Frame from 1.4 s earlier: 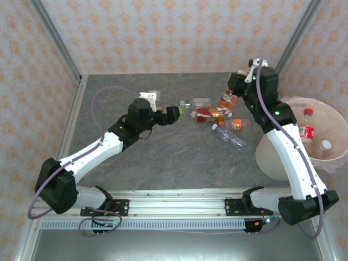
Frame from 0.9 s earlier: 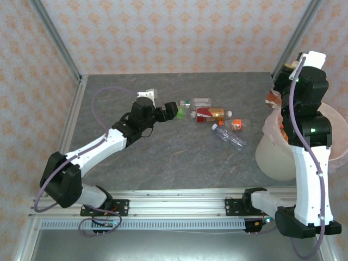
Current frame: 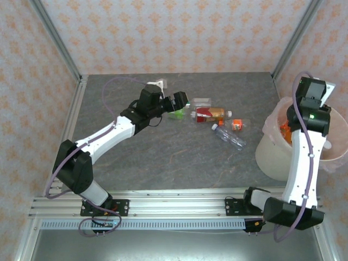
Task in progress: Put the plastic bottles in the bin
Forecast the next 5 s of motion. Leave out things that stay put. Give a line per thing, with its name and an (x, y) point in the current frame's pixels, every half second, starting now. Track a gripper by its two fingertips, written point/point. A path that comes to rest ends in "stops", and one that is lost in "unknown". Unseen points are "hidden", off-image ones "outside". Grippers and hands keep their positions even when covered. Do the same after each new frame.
clear bluish bottle: (229, 138) (229, 138) (229, 138) (229, 138) (229, 139) (228, 141) (225, 143) (223, 144) (221, 143) (221, 133) (227, 118)
robot's left gripper: (169, 101)/(185, 96) (169, 102)/(185, 97) (165, 105)/(181, 98) (160, 109)/(176, 102) (153, 118)/(170, 110) (151, 120)/(167, 112) stops
robot's right gripper: (314, 109)/(323, 112) (298, 109)/(315, 115) (290, 97)/(311, 109) (228, 96)/(249, 99) (210, 119)/(230, 119) (212, 130)/(231, 129) (214, 139)/(232, 137) (215, 141)/(230, 140) (215, 140)/(225, 140) (215, 130)/(223, 129) (219, 114)/(227, 114)

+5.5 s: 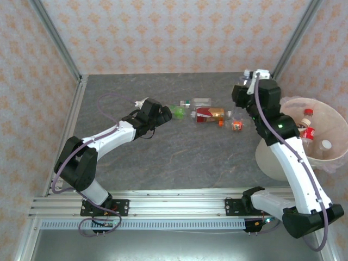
clear bluish bottle: (243, 95) (279, 91) hidden hidden hidden hidden hidden hidden hidden (319, 131) (319, 131)
robot's left gripper: (150, 122)/(167, 113) (152, 122)/(168, 113) (158, 116)/(173, 106) (160, 113)/(175, 103) (161, 115)/(176, 104) (161, 115)/(176, 105) (161, 115)/(176, 105) (161, 117)/(177, 107) (164, 117)/(179, 107) (165, 117)/(177, 104) (165, 117)/(174, 102)
robot's right gripper: (238, 87)/(247, 88) (286, 79)/(296, 83) (322, 96)/(332, 100) (321, 115)/(332, 116) (323, 115)/(346, 118) (321, 108)/outside (311, 91)/(338, 101) (301, 102)/(326, 112) (297, 101)/(320, 114) (257, 91)/(275, 101) (250, 95)/(267, 103)

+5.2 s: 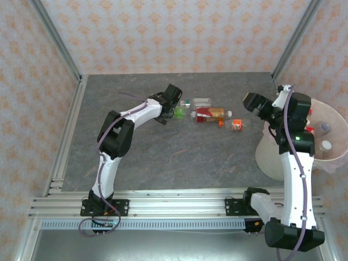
bottle with lime green label: (178, 113) (179, 113) (178, 114) (179, 113) (187, 111) (195, 109) (197, 110) (213, 105) (259, 99) (291, 102) hidden
robot's left gripper: (163, 117)/(171, 102) (164, 117)/(171, 105) (165, 115)/(171, 106) (164, 106)/(171, 98) (174, 96)/(184, 90) (189, 95)/(198, 92) (193, 97)/(201, 94) (190, 93)/(204, 88) (181, 93)/(195, 88) (182, 99)/(197, 93) (184, 99)/(199, 92)
robot's right gripper: (249, 97)/(267, 105) (246, 101)/(264, 109) (243, 102)/(259, 110) (226, 105)/(241, 109) (203, 109)/(218, 109) (191, 111)/(206, 111) (194, 108)/(201, 109) (204, 108)/(212, 109) (257, 87)/(268, 91) (297, 103)/(308, 111) (294, 101)/(310, 114)

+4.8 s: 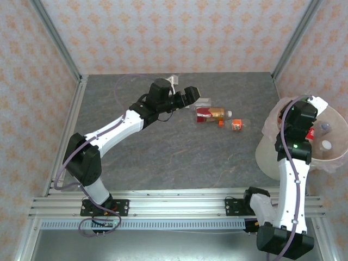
bottle with orange cap: (235, 125) (235, 125) (235, 125) (235, 125) (235, 125) (235, 125) (235, 125) (235, 125) (236, 125) (237, 126) (230, 117)
robot's left gripper: (184, 100)/(198, 93) (184, 99)/(199, 92) (185, 100)/(200, 93) (185, 102)/(200, 95) (177, 106)/(193, 100) (163, 110)/(180, 104) (156, 113)/(172, 106) (156, 113)/(173, 105) (155, 115)/(171, 107) (156, 118)/(173, 110) (159, 116)/(175, 108)
robot's right gripper: (296, 105)/(307, 113) (296, 100)/(313, 115) (283, 96)/(301, 112) (274, 91)/(293, 105) (228, 90)/(246, 96) (207, 102)/(227, 103) (225, 106)/(241, 118) (234, 113)/(242, 130) (236, 117)/(240, 132) (237, 126)/(240, 134) (229, 116)/(235, 123)

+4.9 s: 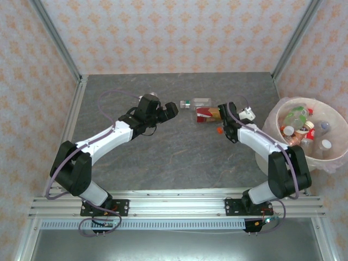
bottle with orange cap: (232, 121) (222, 101) (242, 87) (277, 96) hidden hidden hidden (327, 152) stops
robot's left gripper: (159, 117)/(174, 109) (160, 115)/(175, 108) (160, 115)/(175, 108) (164, 115)/(179, 106) (166, 110)/(181, 102) (170, 106)/(186, 97) (171, 109)/(187, 100) (171, 109)/(187, 100) (169, 112)/(185, 105) stops
robot's right gripper: (231, 118)/(237, 126) (218, 99)/(225, 103) (237, 84)/(246, 87) (275, 91)/(285, 96) (310, 103)/(322, 109) (317, 106)/(330, 108) (315, 117)/(345, 118) (317, 99)/(346, 111) (309, 98)/(333, 113) (307, 121)/(328, 139) (311, 116)/(327, 138)

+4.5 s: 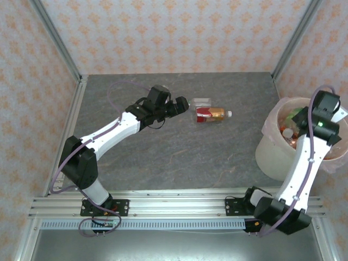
red and gold bottle: (213, 114) (213, 114) (213, 114) (213, 114) (213, 114) (212, 115) (209, 120) (207, 123) (209, 117) hidden hidden
robot's left gripper: (169, 112)/(185, 105) (167, 113)/(184, 106) (170, 109)/(188, 103) (150, 121)/(167, 111) (146, 123)/(161, 113) (138, 124)/(154, 114) (139, 125)/(155, 115) (141, 127)/(157, 118) (144, 126)/(160, 117) (150, 125)/(165, 116) (158, 121)/(172, 112)
robot's right gripper: (307, 120)/(328, 139) (311, 116)/(327, 138) (265, 86)/(282, 98) (209, 103)/(228, 102) (203, 115)/(219, 106) (205, 119)/(216, 105) (205, 126)/(212, 114) (200, 129)/(205, 117) (202, 119)/(208, 111) (227, 86)/(240, 79) (289, 91)/(307, 88)

